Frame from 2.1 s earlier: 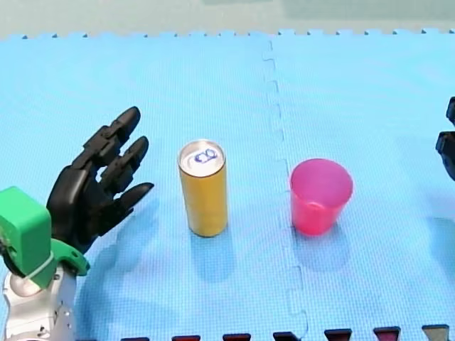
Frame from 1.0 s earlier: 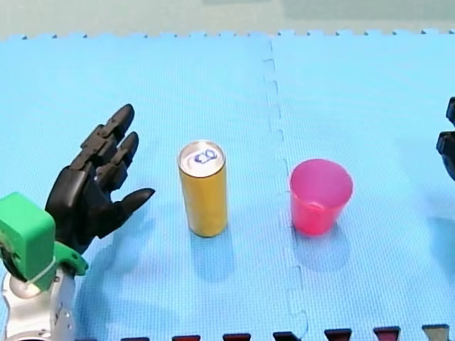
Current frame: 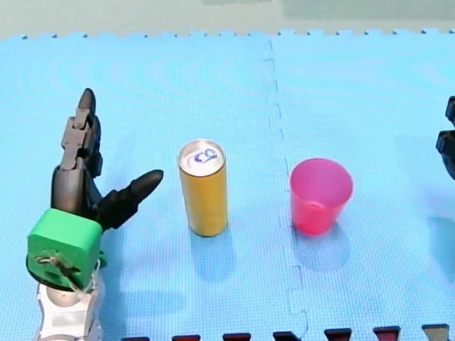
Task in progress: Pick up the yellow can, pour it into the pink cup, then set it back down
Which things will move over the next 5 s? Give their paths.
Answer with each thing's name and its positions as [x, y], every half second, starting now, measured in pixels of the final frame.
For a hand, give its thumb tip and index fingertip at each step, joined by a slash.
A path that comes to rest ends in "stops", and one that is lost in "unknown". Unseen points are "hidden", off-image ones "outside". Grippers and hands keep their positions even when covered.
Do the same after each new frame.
left robot hand: [162, 173]/[89, 90] [168, 185]/[108, 98] [171, 193]/[124, 105] [180, 198]/[142, 112] [187, 203]/[157, 117] [189, 199]/[160, 115] [191, 194]/[162, 114] [202, 203]/[174, 128] [207, 201]/[177, 127] [214, 200]/[184, 127] [225, 202]/[198, 129]

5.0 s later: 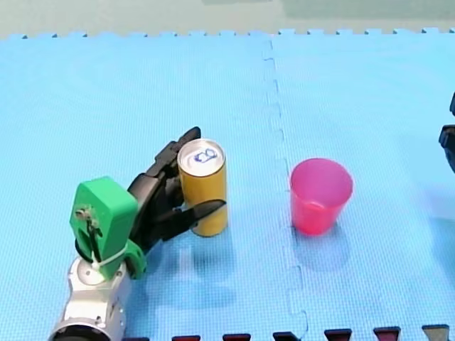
yellow can: [204, 188] [205, 189] [200, 180] [194, 178] [191, 161] [193, 132] [201, 121] [217, 104] [242, 97] [266, 108] [269, 124]
left robot hand: [225, 202]/[198, 129] [229, 206]/[207, 130] [219, 178]/[200, 130] [214, 175]/[191, 131] [213, 161]/[190, 112] [218, 137]/[195, 80] [230, 130]/[206, 68] [248, 121]/[227, 52] [272, 125]/[259, 50] [292, 142]/[288, 66] [293, 160]/[297, 87]
right robot hand: outside outside outside outside outside [445, 177]/[452, 142] [442, 178]/[451, 145] [439, 181]/[449, 150] [435, 183]/[446, 153] stops

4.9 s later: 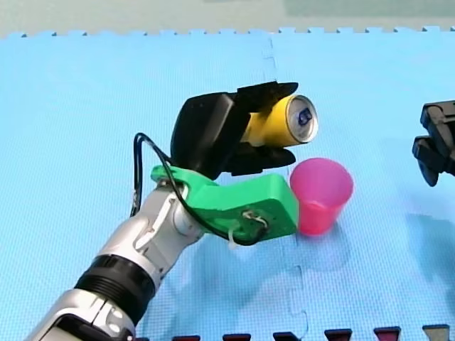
yellow can: [270, 124] [261, 127] [257, 127] [256, 128] [258, 127] [257, 124] [248, 119] [230, 114] [213, 108] [189, 116] [184, 130]
left robot hand: [294, 159]/[297, 86] [283, 163]/[296, 90] [279, 163]/[293, 90] [277, 163]/[292, 91] [276, 162]/[297, 92] [275, 160]/[297, 91] [271, 153]/[285, 83] [259, 141]/[252, 70] [247, 130]/[218, 58] [223, 129]/[180, 63] [212, 137]/[170, 77]
right robot hand: [432, 185]/[444, 154] [431, 184]/[442, 153] [430, 184]/[442, 153] [431, 183]/[442, 153] [432, 183]/[443, 153] [432, 183]/[443, 153] [434, 183]/[445, 153] [436, 183]/[447, 153] [438, 183]/[448, 152] [439, 184]/[450, 153] [442, 184]/[452, 153]

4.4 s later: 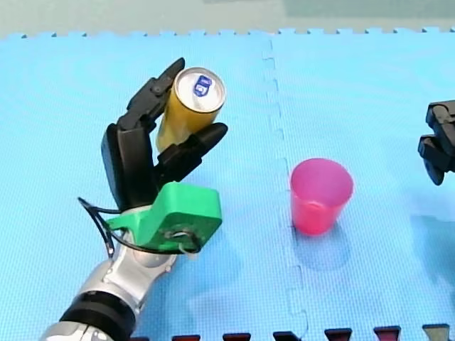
yellow can: [190, 112] [185, 126] [181, 140] [175, 152] [183, 168] [194, 176] [200, 177] [203, 172] [204, 181] [206, 185] [203, 187]
left robot hand: [226, 126]/[183, 59] [215, 135]/[173, 73] [204, 143]/[163, 88] [196, 152]/[157, 100] [212, 174]/[176, 116] [225, 184]/[190, 124] [230, 183]/[196, 124] [230, 175]/[195, 118] [233, 186]/[197, 129] [237, 193]/[202, 134] [232, 192]/[195, 135]

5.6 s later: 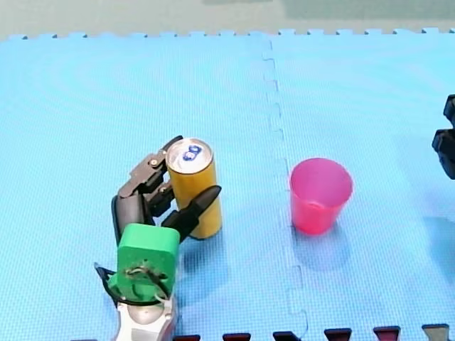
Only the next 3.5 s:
left robot hand: [220, 188]/[181, 137] [224, 196]/[181, 128] [226, 204]/[176, 123] [221, 209]/[171, 124] [212, 209]/[167, 123] [209, 209]/[163, 122] [204, 208]/[158, 120] [199, 206]/[153, 118]

